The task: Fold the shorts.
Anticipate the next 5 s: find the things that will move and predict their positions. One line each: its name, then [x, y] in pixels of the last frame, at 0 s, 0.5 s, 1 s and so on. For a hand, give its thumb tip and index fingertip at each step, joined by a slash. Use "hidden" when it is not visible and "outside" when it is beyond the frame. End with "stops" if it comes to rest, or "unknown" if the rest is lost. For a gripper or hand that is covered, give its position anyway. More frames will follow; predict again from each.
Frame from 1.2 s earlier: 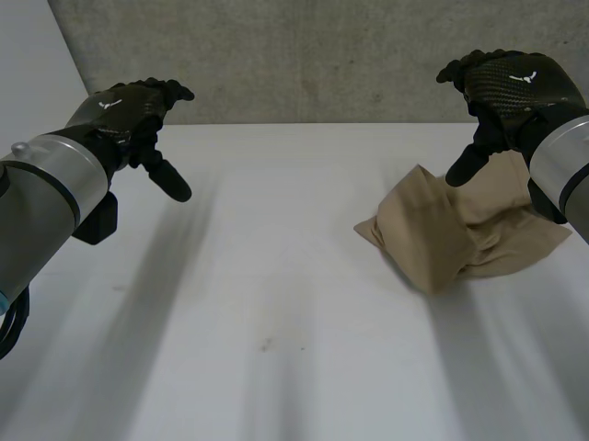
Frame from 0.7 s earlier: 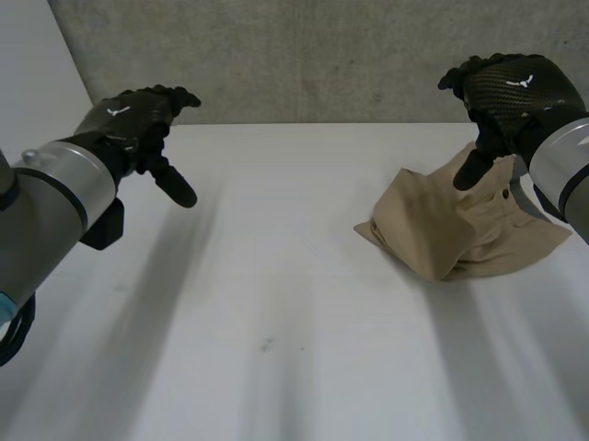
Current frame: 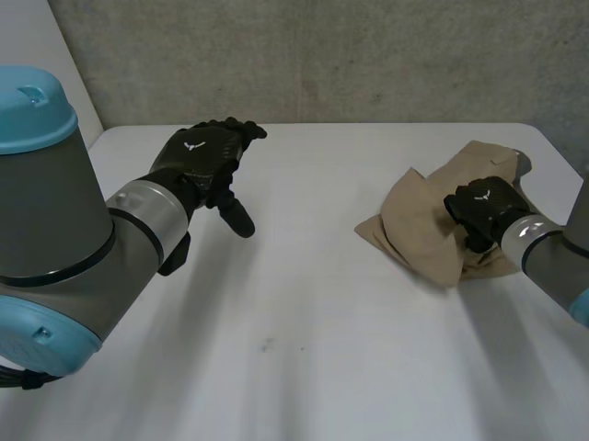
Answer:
khaki shorts: [456, 216] [443, 221] [431, 226] [384, 242] [327, 265] [332, 271] [337, 278] [310, 284] [262, 289] [296, 275] [292, 275]
left robot hand: [248, 232]/[264, 134] [233, 222]/[244, 127] [218, 212]/[225, 119] [196, 195]/[198, 100] [149, 152]/[141, 51] [179, 231]/[179, 152] [210, 309]/[217, 254] [212, 274]/[220, 238] [195, 164]/[200, 142] [216, 226]/[218, 148] [228, 397]/[242, 306]
right robot hand: [471, 245]/[451, 210] [452, 244]/[429, 189] [433, 243]/[408, 168] [362, 285]/[329, 214] [266, 326]/[222, 254] [351, 310]/[314, 255] [435, 294]/[406, 257] [449, 277]/[424, 246] [414, 260]/[392, 228] [385, 237]/[379, 207] [391, 241]/[387, 210]

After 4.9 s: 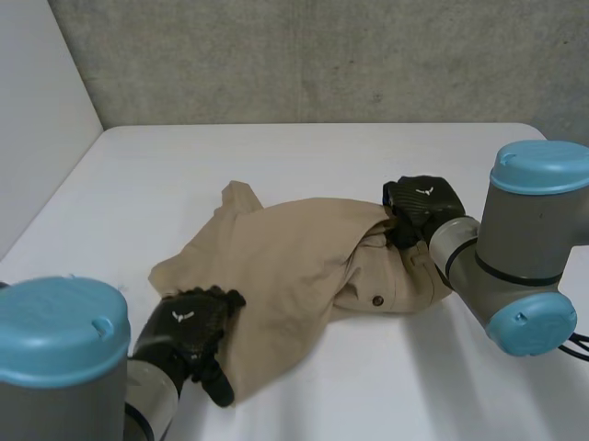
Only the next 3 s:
khaki shorts: [293, 274] [291, 281] [296, 262] [292, 114] [289, 167] [310, 258] [328, 293]
left robot hand: [225, 400]/[241, 301] [239, 386]/[248, 323] [228, 335]/[237, 306] outside [177, 209]/[187, 184] [173, 321]/[185, 301] [190, 318]/[208, 298]
right robot hand: [391, 239]/[387, 209] [391, 247]/[387, 218] [396, 241]/[393, 213] outside [402, 204]/[385, 173] [441, 300]/[415, 270] [462, 317]/[434, 293]

